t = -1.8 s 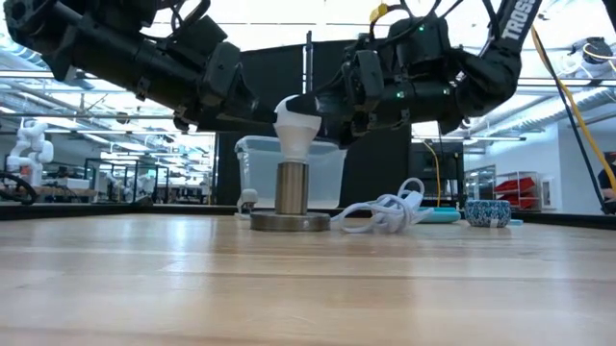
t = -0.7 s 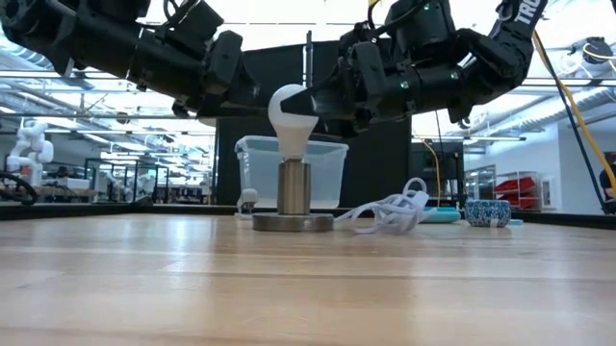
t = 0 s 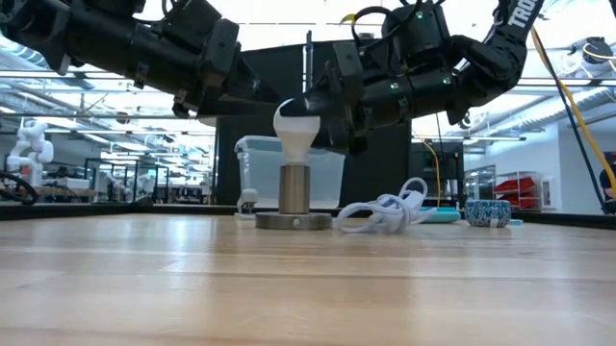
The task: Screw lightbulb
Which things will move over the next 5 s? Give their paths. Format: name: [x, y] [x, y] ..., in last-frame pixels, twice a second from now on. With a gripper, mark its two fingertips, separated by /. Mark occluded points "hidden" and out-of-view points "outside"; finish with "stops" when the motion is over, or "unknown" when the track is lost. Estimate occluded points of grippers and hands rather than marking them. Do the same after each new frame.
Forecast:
robot's left gripper: [258, 106]/[275, 94] [262, 107]/[278, 95] [263, 120]/[278, 108] [270, 137]/[286, 126] [273, 143]/[290, 133] [273, 147]/[290, 137] [273, 145]/[290, 134] [276, 145]/[292, 135] [279, 138]/[293, 129] stops
robot's right gripper: [281, 111]/[292, 138] [282, 115]/[294, 144] [282, 117]/[294, 145] [277, 115]/[289, 143] [280, 124]/[292, 150] [281, 131]/[292, 150] [289, 152]/[296, 162] [290, 156]/[297, 161] [288, 151]/[294, 155] [288, 150]/[292, 153] [290, 156]/[296, 157]

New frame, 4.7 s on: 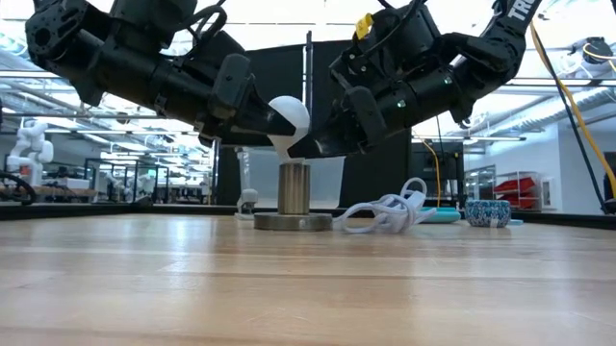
robot's right gripper: [288, 151]/[292, 153] [290, 156]/[297, 156] [293, 129]/[301, 133] [295, 125]/[303, 129] [303, 118]/[309, 123] [300, 81]/[307, 90] [295, 58]/[297, 61] [275, 75]/[275, 75] [269, 93]/[269, 93] [279, 108]/[279, 108] [281, 113]/[281, 113]

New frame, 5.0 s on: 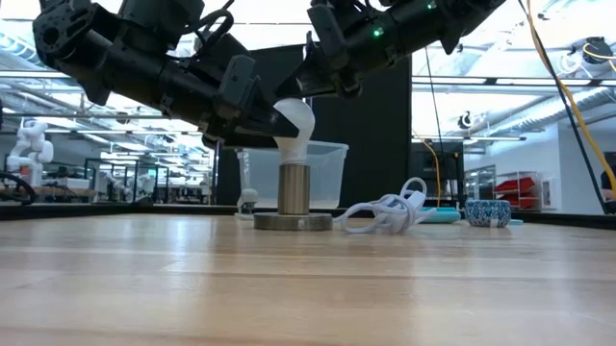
robot's left gripper: [282, 139]/[295, 128] [280, 135]/[293, 125] [271, 124]/[286, 115] [264, 122]/[282, 115] [250, 130]/[271, 127] [260, 104]/[278, 94] [269, 115]/[287, 103] [277, 128]/[298, 119] [271, 132]/[293, 125] stops

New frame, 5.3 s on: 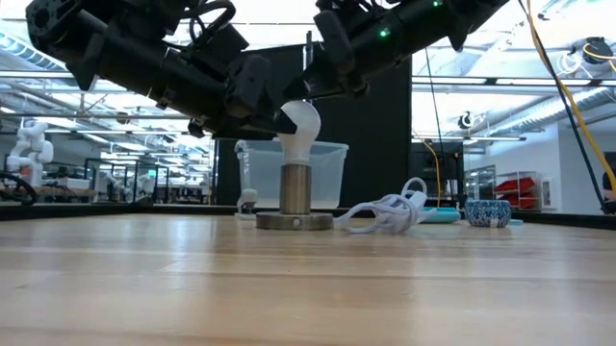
robot's left gripper: [273, 131]/[293, 124] [273, 131]/[293, 124] [270, 124]/[290, 116] [243, 87]/[247, 86] [276, 86]/[276, 86] [286, 107]/[286, 107] [287, 108]/[287, 108] [287, 106]/[287, 106] [290, 106]/[290, 106] [286, 115]/[286, 115] [281, 125]/[281, 125]
robot's right gripper: [285, 97]/[285, 97] [287, 71]/[287, 71] [297, 72]/[297, 72] [318, 81]/[318, 81] [327, 113]/[327, 113] [326, 122]/[326, 122] [321, 115]/[321, 115] [312, 124]/[312, 124] [306, 129]/[306, 129] stops

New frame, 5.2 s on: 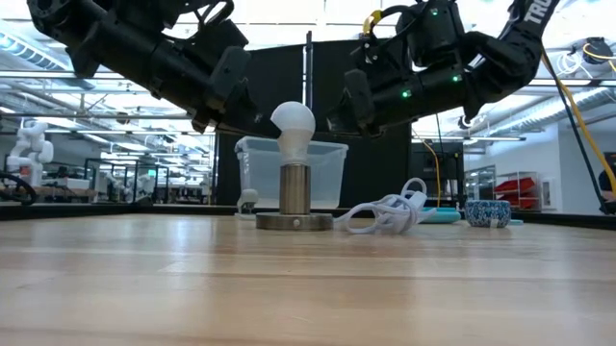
robot's left gripper: [278, 130]/[278, 130] [274, 135]/[274, 135] [273, 124]/[273, 124] [286, 110]/[286, 110] [279, 125]/[279, 125] [273, 131]/[273, 131] [269, 138]/[269, 138] [268, 134]/[268, 134] [278, 117]/[278, 117] [278, 118]/[278, 118] [274, 127]/[274, 127]
robot's right gripper: [306, 129]/[306, 129] [311, 143]/[311, 143] [317, 145]/[317, 145] [306, 124]/[306, 124] [308, 130]/[308, 130] [310, 133]/[310, 133] [313, 143]/[313, 143] [324, 152]/[324, 152] [319, 135]/[319, 135] [315, 128]/[315, 128] [318, 126]/[318, 126]

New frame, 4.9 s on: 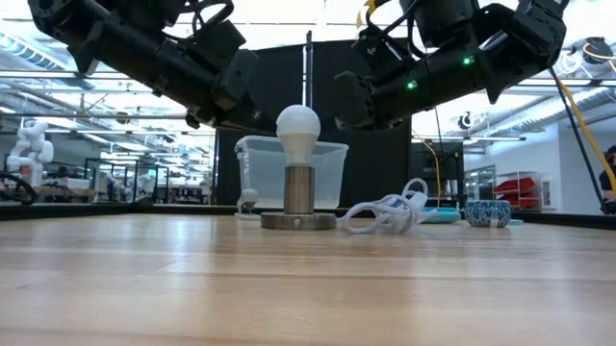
robot's left gripper: [275, 126]/[275, 126] [274, 133]/[274, 133] [268, 107]/[268, 107] [268, 99]/[268, 99] [283, 104]/[283, 104] [280, 122]/[280, 122] [275, 128]/[275, 128] [267, 141]/[267, 141] [268, 128]/[268, 128] [280, 116]/[280, 116] [273, 128]/[273, 128]
robot's right gripper: [317, 125]/[317, 125] [315, 126]/[315, 126] [331, 150]/[331, 150] [317, 128]/[317, 128] [308, 119]/[308, 119] [310, 122]/[310, 122] [314, 121]/[314, 121] [312, 125]/[312, 125] [325, 151]/[325, 151] [313, 135]/[313, 135] [314, 135]/[314, 135]

